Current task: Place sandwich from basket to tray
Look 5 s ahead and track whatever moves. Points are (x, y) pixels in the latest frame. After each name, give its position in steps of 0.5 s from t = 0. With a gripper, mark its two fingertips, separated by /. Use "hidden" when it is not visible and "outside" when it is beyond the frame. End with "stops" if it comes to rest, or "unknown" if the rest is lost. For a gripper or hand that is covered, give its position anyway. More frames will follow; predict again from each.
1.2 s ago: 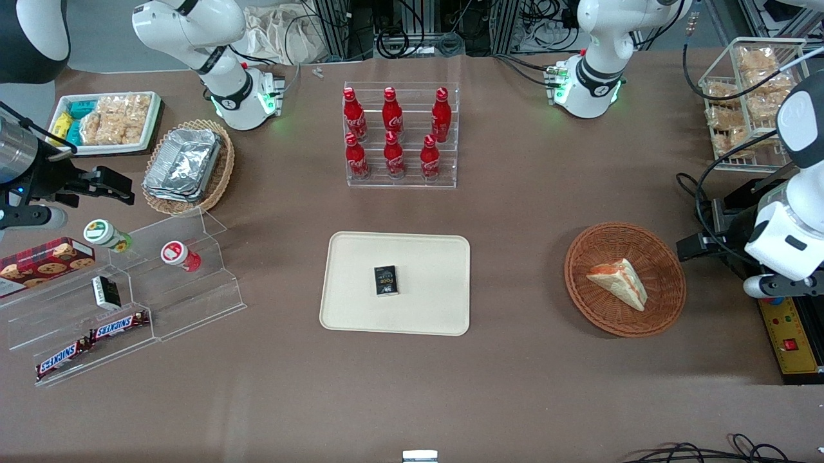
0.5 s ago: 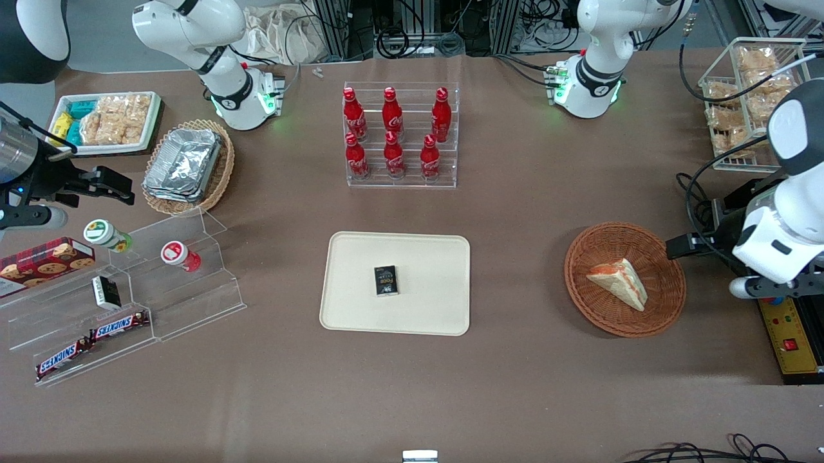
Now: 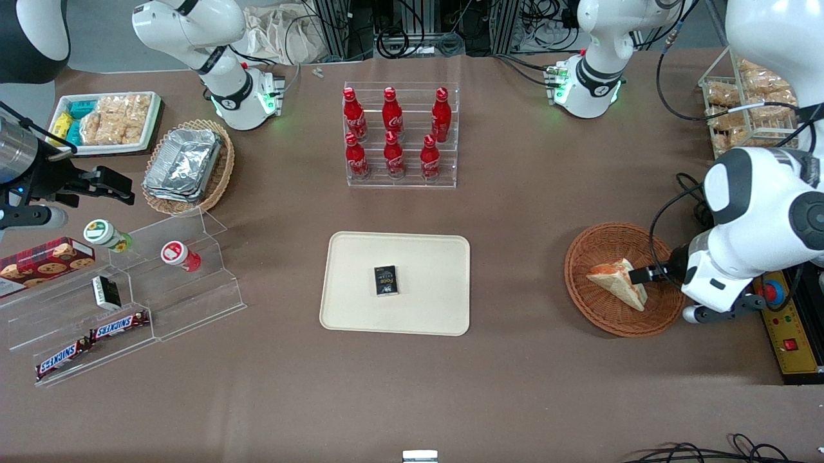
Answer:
triangular sandwich: (619, 280) (619, 280) (619, 280) (619, 280) (619, 280) (619, 280) (619, 280) (621, 280) (632, 274) (650, 261) (657, 248)
gripper: (635, 284)/(674, 276) (621, 302)/(649, 282) (610, 300)/(636, 279) (613, 299)/(638, 278) (614, 303)/(640, 282) (618, 308)/(643, 286) (616, 298)/(640, 275) (616, 294)/(636, 275) (631, 285)/(638, 278) (648, 267)/(653, 263) (659, 251)/(665, 248)

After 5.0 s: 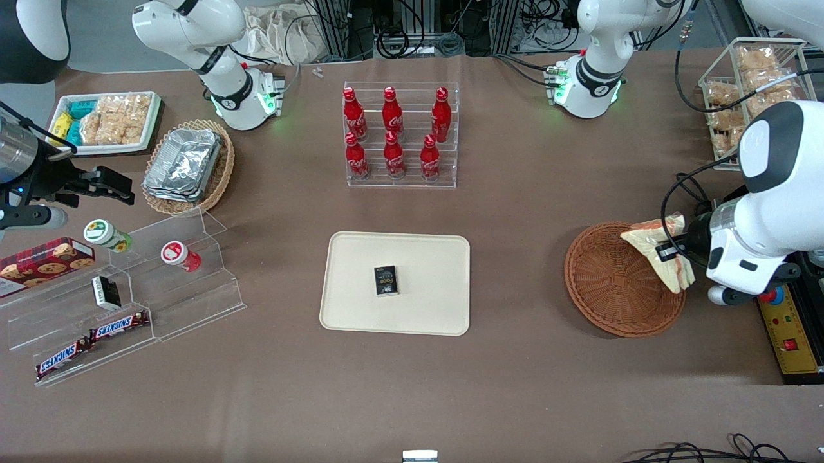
triangular sandwich: (661, 248) (604, 238) (518, 233) (462, 253) (453, 264) (450, 266) (450, 267) (445, 267) (431, 266) stops
gripper: (660, 252)/(666, 249) (608, 240)/(616, 239) (506, 228)/(515, 229) (466, 257)/(472, 259) (456, 273)/(463, 275) (447, 271)/(468, 277) (447, 269)/(482, 275) (465, 259)/(503, 264) (483, 257)/(522, 264) (578, 243)/(625, 255) (646, 243)/(697, 248)

